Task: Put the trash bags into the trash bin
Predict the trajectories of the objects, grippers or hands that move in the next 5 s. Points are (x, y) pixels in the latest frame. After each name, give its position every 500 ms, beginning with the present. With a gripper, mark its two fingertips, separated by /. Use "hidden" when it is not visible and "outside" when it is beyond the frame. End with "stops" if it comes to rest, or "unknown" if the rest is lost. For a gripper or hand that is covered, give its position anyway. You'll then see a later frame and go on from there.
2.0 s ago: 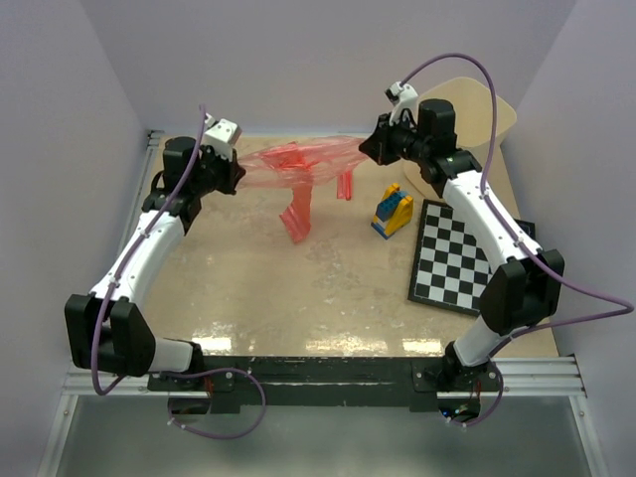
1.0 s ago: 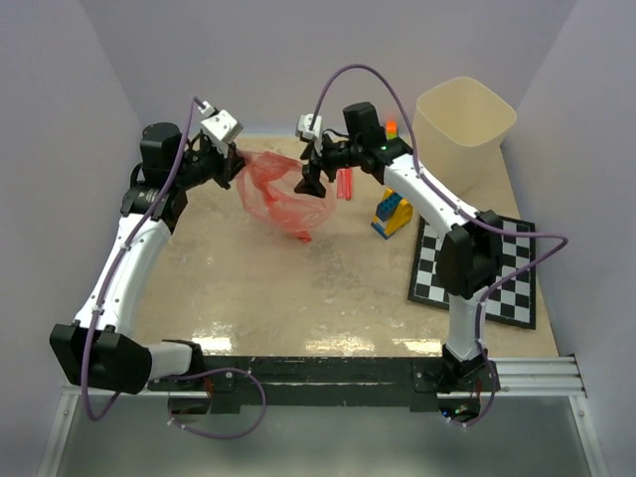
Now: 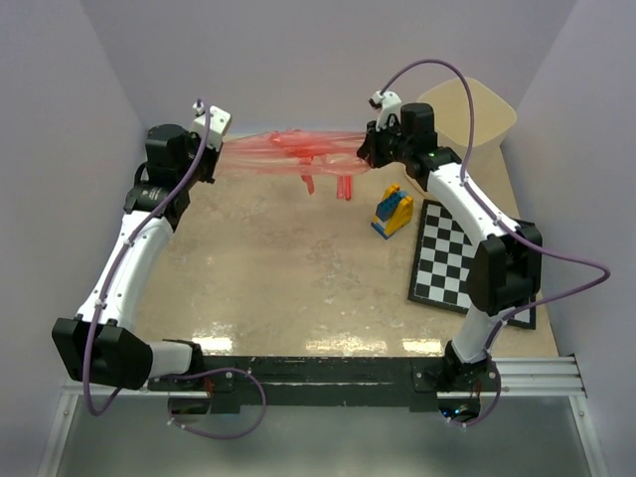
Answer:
unfolded red trash bag: (293, 155) (293, 189) (276, 195) (284, 184) (288, 180) (284, 185) (280, 111) (300, 29) (323, 213) (308, 233) (275, 73)
robot's left gripper: (213, 153)/(213, 153) (242, 158)/(242, 158) (246, 156)/(246, 156) (222, 153)/(222, 153) (219, 161)/(219, 161) (230, 146)/(230, 146) (229, 72)/(229, 72) outside (287, 234)/(287, 234) (263, 188)/(263, 188) (226, 24)/(226, 24)
robot's right gripper: (359, 153)/(360, 153) (313, 183)/(328, 154) (292, 190)/(301, 168) (317, 167)/(318, 167) (342, 157)/(343, 157) (337, 163)/(337, 162) (328, 80)/(328, 80) outside (365, 241)/(365, 241) (348, 184)/(348, 184) (336, 26)/(336, 26)

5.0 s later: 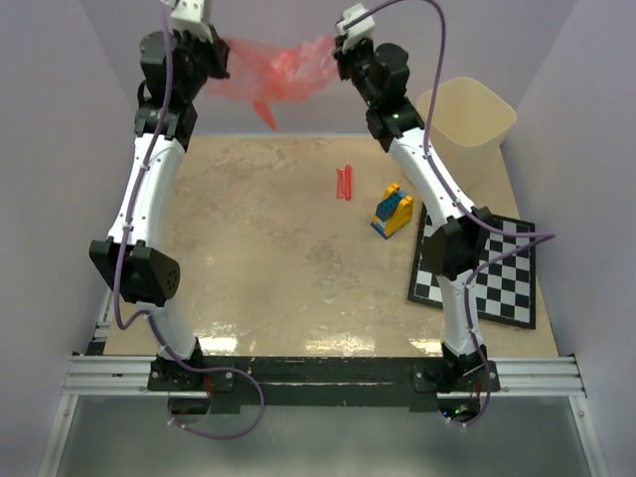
unfolded red trash bag: (273, 73) (313, 75) (322, 234) (285, 129) (289, 85) (321, 247) (320, 274) (307, 233) (296, 228) (281, 216) (264, 204)
robot's left gripper: (229, 39)/(229, 39) (294, 120)/(294, 120) (299, 214)/(299, 214) (234, 107)/(234, 107) outside (282, 261)/(282, 261) (280, 229)/(280, 229) (260, 213)/(260, 213) (263, 196)/(263, 196) (263, 169)/(263, 169) (250, 147)/(250, 147)
robot's right gripper: (334, 38)/(334, 38) (352, 120)/(352, 120) (361, 197)/(361, 197) (348, 107)/(349, 107) outside (372, 248)/(372, 247) (357, 209)/(363, 201) (346, 179)/(358, 164) (334, 196)/(347, 160) (292, 220)/(299, 181) (263, 217)/(274, 180)

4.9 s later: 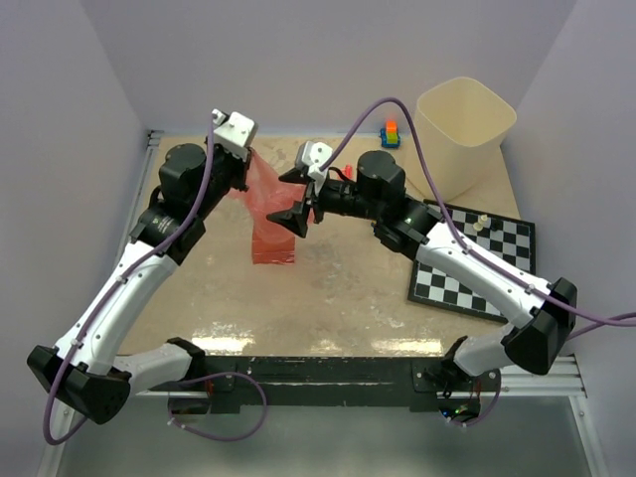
unfolded red trash bag: (268, 207) (248, 191) (248, 182) (247, 185) (244, 189) (250, 193) (274, 184) (277, 194) (274, 189) (271, 187) (275, 197)
robot's left gripper: (252, 150)/(252, 150) (243, 134)/(243, 134) (234, 125)/(234, 125) (235, 127)/(235, 127) (234, 127)/(234, 127) (233, 127)/(233, 127) (238, 139)/(238, 139) (251, 148)/(251, 148) (244, 143)/(244, 143) (248, 147)/(248, 147) (251, 148)/(251, 148)
robot's right gripper: (267, 216)/(278, 179) (246, 217)/(255, 182) (263, 197)/(278, 165) (231, 210)/(240, 176) (226, 187)/(233, 171) (226, 173)/(226, 172) (310, 135)/(310, 135) (278, 166)/(292, 136) (284, 153)/(286, 150) (290, 167)/(303, 134) (263, 180)/(267, 167)

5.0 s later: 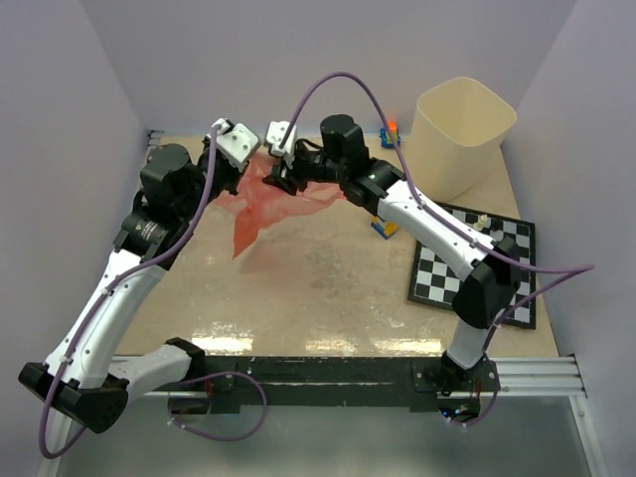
unfolded red trash bag: (274, 197) (283, 200) (282, 196) (287, 172) (308, 163) (311, 168) (295, 159) (302, 187) (308, 200) (311, 197) (315, 195)
robot's left gripper: (251, 148)/(251, 148) (247, 149)/(247, 149) (241, 145)/(245, 149) (215, 146)/(231, 156) (276, 158)/(293, 159) (298, 147)/(308, 144) (270, 135)/(270, 135) (249, 171)/(249, 171) (251, 226)/(251, 226) (242, 187)/(260, 202) (262, 193)/(283, 214)
robot's right gripper: (263, 179)/(267, 163) (260, 183)/(266, 156) (270, 161)/(270, 160) (293, 132)/(293, 132) (302, 123)/(302, 123) (301, 125)/(302, 125) (334, 125)/(334, 125) (354, 129)/(354, 129) (352, 136)/(352, 136) (339, 140)/(339, 140) (340, 136)/(340, 136)

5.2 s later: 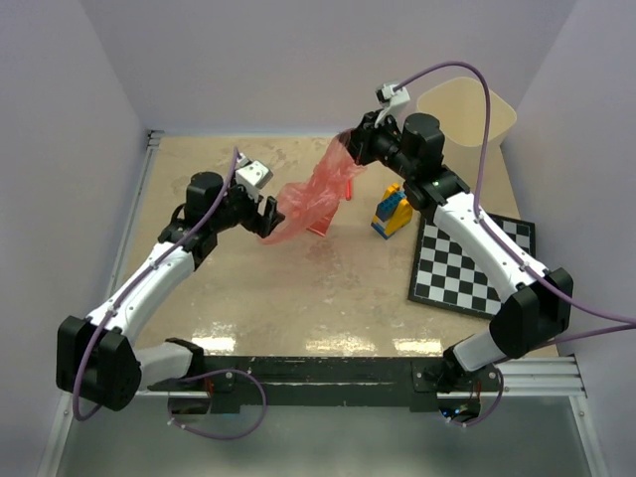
unfolded red trash bag: (317, 193) (301, 183) (275, 60) (305, 93) (331, 261) (307, 196) (298, 50) (306, 219) (325, 231) (297, 173) (323, 248)
robot's left gripper: (263, 198)/(284, 216) (255, 156)/(255, 156) outside (284, 62)/(284, 62) (280, 225)/(280, 225) (246, 150)/(246, 150) outside (283, 260)/(283, 260) (273, 212)/(273, 212) (238, 33)/(238, 33) (296, 187)/(296, 187)
robot's right gripper: (340, 136)/(340, 135) (345, 132)/(345, 132) (338, 31)/(338, 31) (403, 9)/(403, 9) (377, 203)/(377, 203) (335, 138)/(335, 138) outside (375, 232)/(375, 232) (348, 187)/(349, 187) (335, 29)/(335, 29) (370, 114)/(370, 114)

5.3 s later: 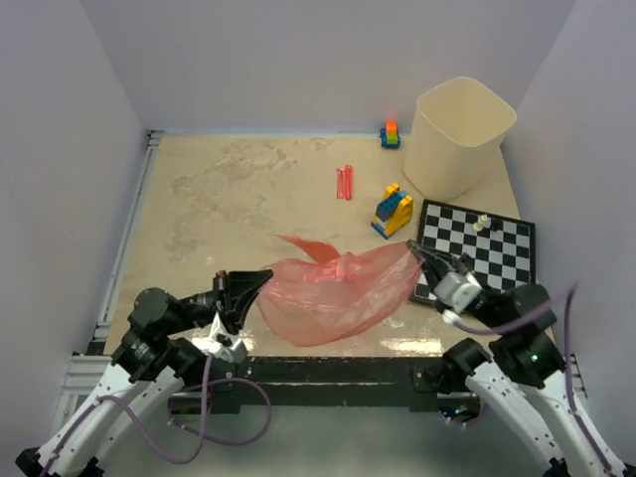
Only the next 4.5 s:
unfolded red trash bag: (337, 290) (310, 153) (292, 79) (316, 229) (323, 254) (316, 174) (317, 123) (323, 144) (330, 166) (327, 163)
robot's left gripper: (273, 272)/(273, 272) (260, 211)/(260, 211) (275, 2)/(275, 2) (272, 268)/(272, 268) (264, 242)/(264, 242) (271, 110)/(271, 110) (256, 140)/(273, 157) (288, 148)/(301, 169) (314, 171)/(323, 192) (323, 178)/(323, 178)
robot's right gripper: (403, 239)/(403, 238) (352, 184)/(352, 183) (339, 2)/(339, 2) (393, 257)/(393, 257) (373, 207)/(373, 207) (351, 56)/(351, 56) (365, 73)/(365, 73) (342, 95)/(342, 95) (337, 97)/(337, 97) (320, 110)/(336, 97)

